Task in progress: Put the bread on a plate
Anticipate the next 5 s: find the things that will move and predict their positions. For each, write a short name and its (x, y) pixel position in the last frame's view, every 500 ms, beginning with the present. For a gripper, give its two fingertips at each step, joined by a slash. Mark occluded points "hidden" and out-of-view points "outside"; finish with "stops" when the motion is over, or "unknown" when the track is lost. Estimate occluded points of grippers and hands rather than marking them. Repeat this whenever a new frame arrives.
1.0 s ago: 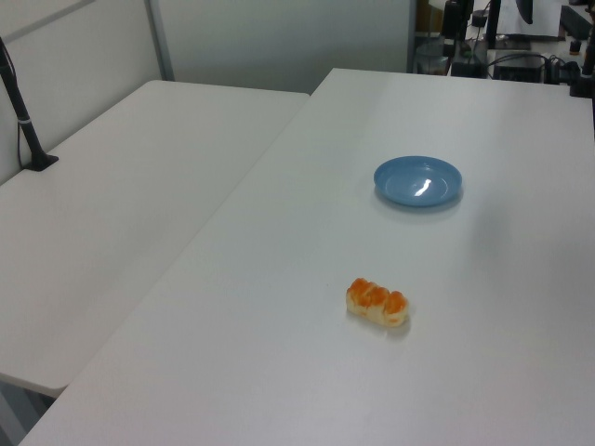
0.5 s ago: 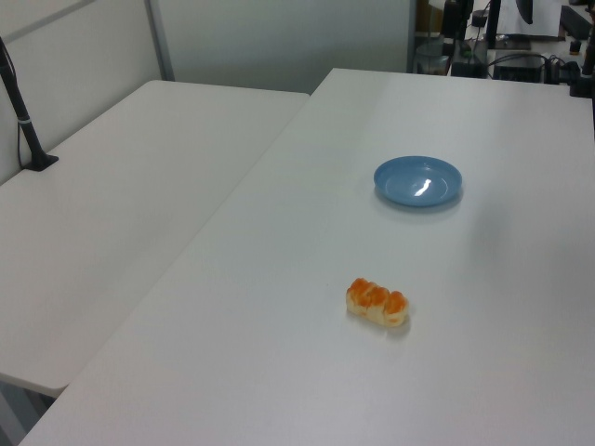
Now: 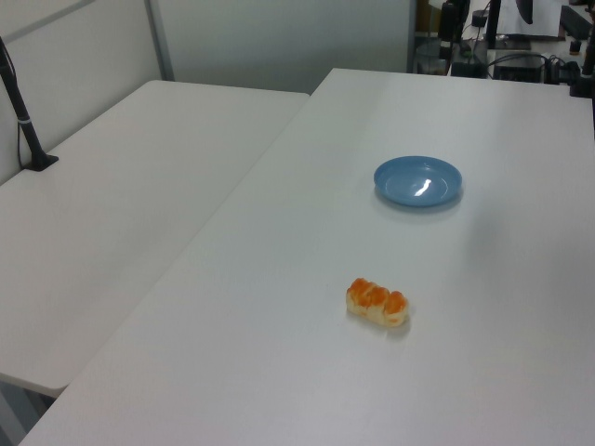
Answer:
gripper: (455, 44)/(445, 60) (453, 46)/(443, 62) (451, 49)/(442, 65) (451, 58)/(443, 75) (450, 67)/(443, 84) (434, 117)/(423, 133) (411, 195)/(395, 213) (406, 245)/(388, 270) (385, 274)/(367, 305) (386, 295)/(367, 327) (378, 308)/(373, 318)

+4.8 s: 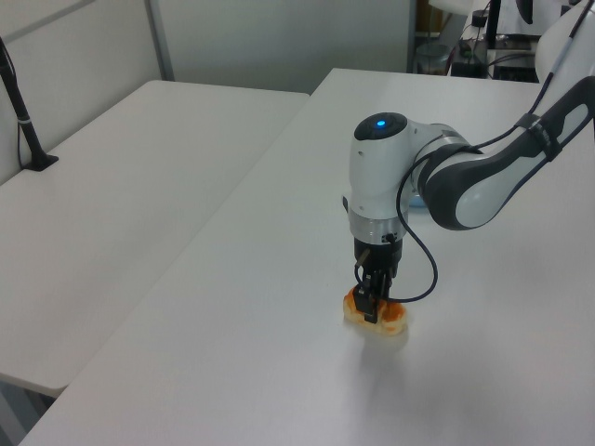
golden bread roll: (375, 310) (369, 276) (366, 194) (389, 151) (401, 142) (406, 164) (410, 180) stops
gripper: (382, 304)/(371, 323) (372, 278)/(369, 283) (368, 192)/(365, 196) (397, 139)/(395, 143) (405, 137)/(403, 141) (409, 170)/(407, 173) (414, 174)/(410, 182) (418, 159)/(407, 181) (433, 94)/(419, 115) (449, 38)/(431, 56) (450, 40)/(435, 56)

